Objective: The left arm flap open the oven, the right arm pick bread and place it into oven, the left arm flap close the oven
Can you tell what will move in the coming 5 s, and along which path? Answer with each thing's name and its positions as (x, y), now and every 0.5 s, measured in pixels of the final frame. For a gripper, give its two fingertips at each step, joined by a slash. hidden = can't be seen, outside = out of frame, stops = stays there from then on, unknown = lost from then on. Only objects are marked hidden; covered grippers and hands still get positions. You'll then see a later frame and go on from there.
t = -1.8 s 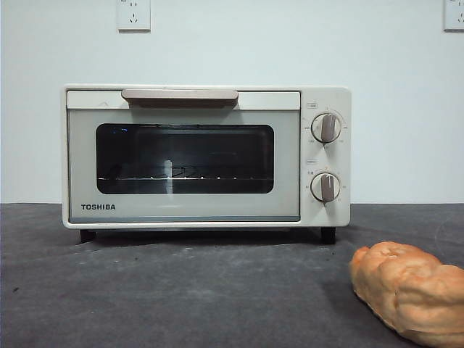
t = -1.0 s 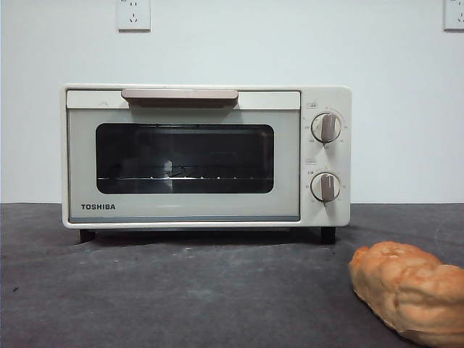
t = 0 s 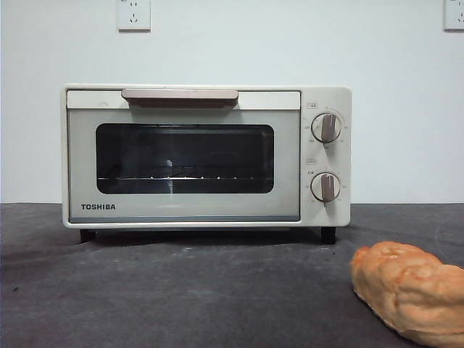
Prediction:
golden bread loaf: (419, 294) (419, 294) (419, 294) (419, 294) (419, 294) (419, 294) (419, 294) (419, 294) (418, 290) (408, 233) (407, 154)
right gripper: outside outside outside outside (428, 120)/(463, 145) (395, 174)/(458, 197) (362, 242)/(444, 251) (354, 285)/(428, 276) (371, 283)/(422, 271) (365, 225)/(411, 214) (363, 147)/(409, 138)

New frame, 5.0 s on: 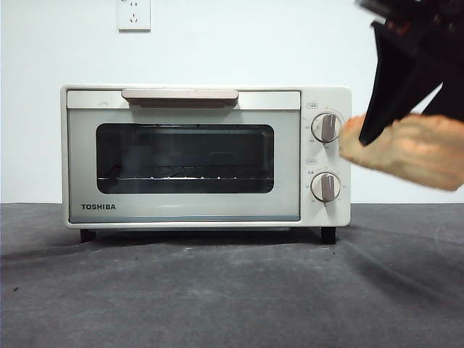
golden bread loaf: (407, 151) (413, 95) (411, 85) (411, 83) (411, 83) (411, 83) (411, 83) (404, 82) (344, 98) (232, 148) (221, 161)
oven door with window and handle: (183, 156) (183, 156) (183, 156) (183, 156) (183, 156) (180, 158) (175, 200) (173, 242) stops
left gripper: outside (115, 33)/(120, 28) (144, 71)/(149, 65) (160, 87)/(165, 82) (172, 92)/(178, 87) (185, 107)/(191, 101) (173, 140)/(182, 135) (142, 138)/(153, 132) (122, 97)/(132, 91) outside outside
right gripper: (363, 144)/(409, 135) (371, 93)/(422, 81) (371, 85)/(422, 73) (370, 83)/(422, 71) (370, 83)/(422, 71) (370, 83)/(422, 71) (370, 83)/(422, 71) (362, 81)/(415, 70) (306, 94)/(355, 88) (207, 140)/(247, 143) (205, 148)/(239, 154)

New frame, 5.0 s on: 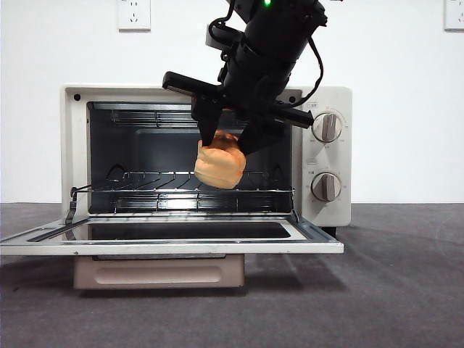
golden bread loaf: (220, 161) (223, 166) (225, 169) (225, 169) (225, 169) (225, 169) (225, 169) (225, 169) (227, 164) (227, 155) (227, 161)
oven door with window and handle: (173, 244) (173, 244) (173, 244) (173, 244) (173, 244) (173, 244) (173, 244) (173, 244) (173, 224) (176, 178) (183, 156)
left gripper: outside outside outside outside (4, 46)/(10, 40) (2, 110)/(7, 104) (0, 213)/(3, 207) (16, 258)/(21, 251) (34, 257)/(40, 249) (58, 207)/(63, 200) (69, 163)/(72, 156)
right gripper: (205, 148)/(239, 154) (201, 154)/(246, 162) (195, 124)/(251, 137) (236, 36)/(296, 45) (299, 0)/(360, 4) (319, 0)/(380, 6) stops

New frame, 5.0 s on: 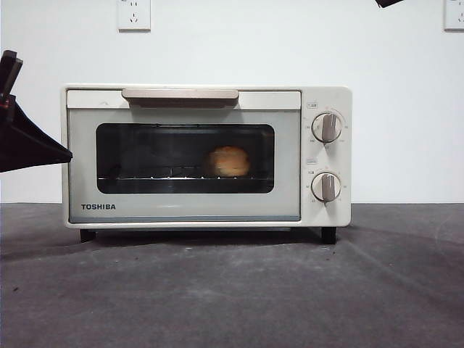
left gripper: (69, 162)/(72, 154) (71, 138)/(74, 132) (58, 55)/(62, 49) outside outside outside outside outside outside outside outside
right gripper: (319, 0)/(380, 7) (322, 0)/(383, 7) (323, 0)/(376, 3) (337, 12)/(360, 16) (346, 18)/(350, 25) (326, 3)/(336, 11) (328, 0)/(334, 6) stops

